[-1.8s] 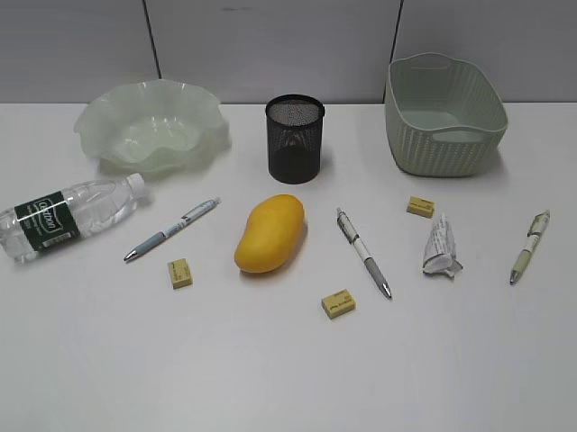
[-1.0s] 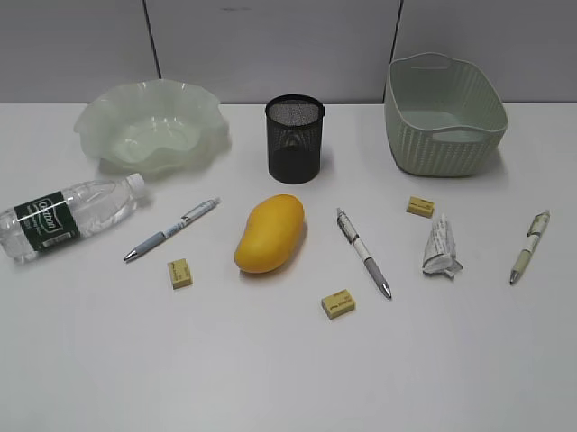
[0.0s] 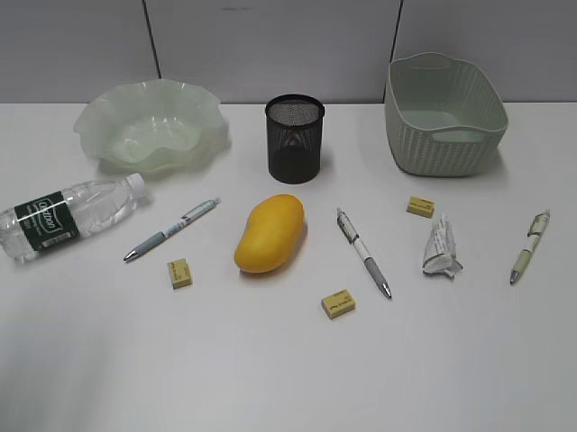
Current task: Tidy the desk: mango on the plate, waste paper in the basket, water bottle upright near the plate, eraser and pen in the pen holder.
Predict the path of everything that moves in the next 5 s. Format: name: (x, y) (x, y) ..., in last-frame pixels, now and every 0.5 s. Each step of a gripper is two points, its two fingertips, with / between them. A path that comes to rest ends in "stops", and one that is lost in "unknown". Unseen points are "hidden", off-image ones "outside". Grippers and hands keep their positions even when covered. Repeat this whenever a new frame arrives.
yellow mango: (270, 233) (270, 233) (270, 233) (270, 233) (270, 233) (269, 233) (268, 232) (262, 210) (236, 164) (132, 78) (106, 47)
robot's left gripper: outside outside/(20, 141) (135, 194)/(184, 197) (213, 207)/(258, 220) (228, 214)/(275, 231) (235, 230)/(282, 246) (242, 235)/(287, 249) (244, 242)/(282, 254) (218, 180)/(259, 194) (98, 107)/(143, 114) (82, 61)/(124, 64)

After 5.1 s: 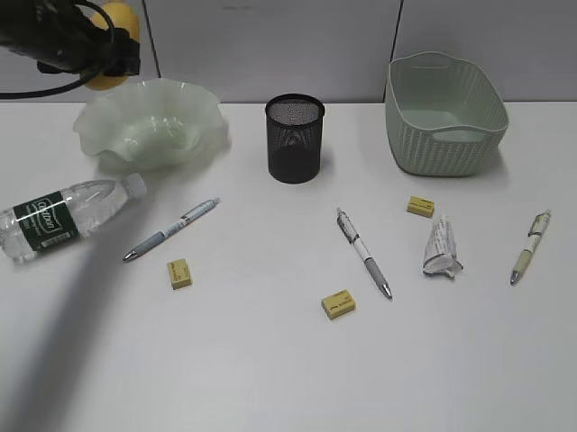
yellow mango: (111, 46) (139, 81) (142, 128) (144, 132) stops
robot's left gripper: (92, 63)/(134, 66) (125, 96)/(161, 98) (127, 106)/(165, 107) (114, 101)/(154, 102) (81, 155)/(126, 154) (117, 107)/(163, 107) (55, 100)/(108, 110) outside outside outside outside
robot's right gripper: outside outside outside outside outside outside outside outside outside outside (542, 156)/outside

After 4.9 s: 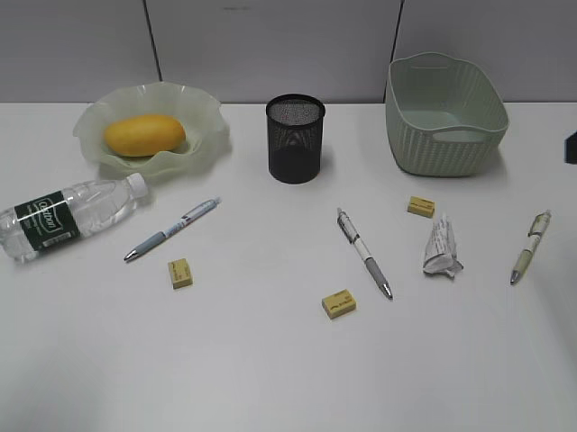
crumpled white paper: (441, 248) (441, 248) (444, 247) (448, 240) (461, 127) (473, 40) (477, 50) hidden hidden hidden hidden
robot's right gripper: (575, 150)/outside (423, 206)/(463, 207) (419, 240)/(464, 239) (431, 249)/(445, 249) (438, 167)/(447, 166) (458, 35)/(468, 33) (445, 65)/(458, 64) (421, 79)/(466, 75) (430, 53)/(475, 51) (460, 20)/(509, 19) (524, 17)/outside

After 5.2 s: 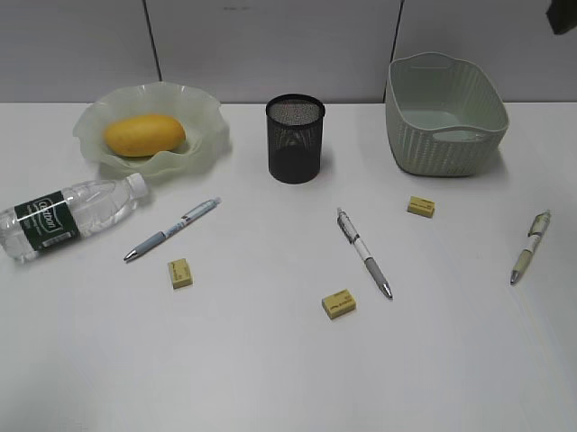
robot's left gripper: outside outside outside outside outside outside outside outside/(6, 188) (1, 152)/(41, 169) (39, 153)/(76, 175) (58, 187)/(83, 213)
robot's right gripper: (564, 23)/outside outside outside stops

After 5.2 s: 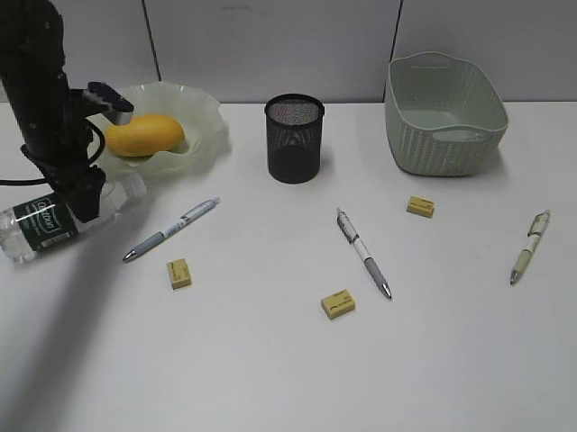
clear water bottle with green label: (69, 216) (67, 213) (64, 223) (65, 171) (34, 156) (25, 145) (18, 136) (44, 144) (61, 149) (66, 155) (68, 159)
robot's left gripper: (62, 188)/(86, 215) (75, 203)/(96, 228) (69, 216)/(90, 235) (72, 166)/(103, 177) (37, 150)/(74, 161) (23, 117)/(69, 120) (1, 123)/(47, 117) (30, 135)/(71, 126) (50, 139)/(90, 135) (55, 145)/(95, 140) (54, 171)/(102, 167)

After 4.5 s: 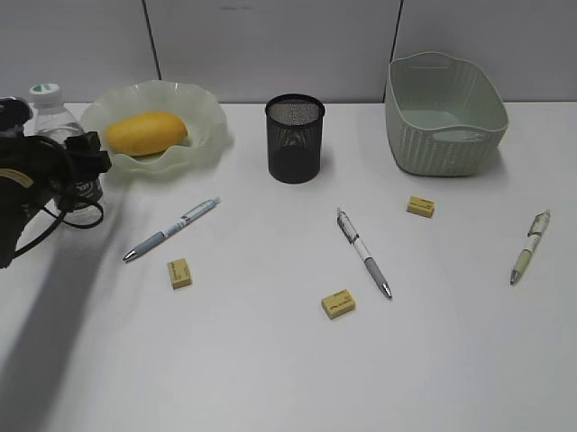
robot's left gripper: (55, 145)/(95, 140) (54, 171)/(103, 167) (35, 208)/(87, 205) outside/(45, 224) outside outside stops
robot's right gripper: outside outside outside outside outside outside outside outside outside outside (543, 213)/outside

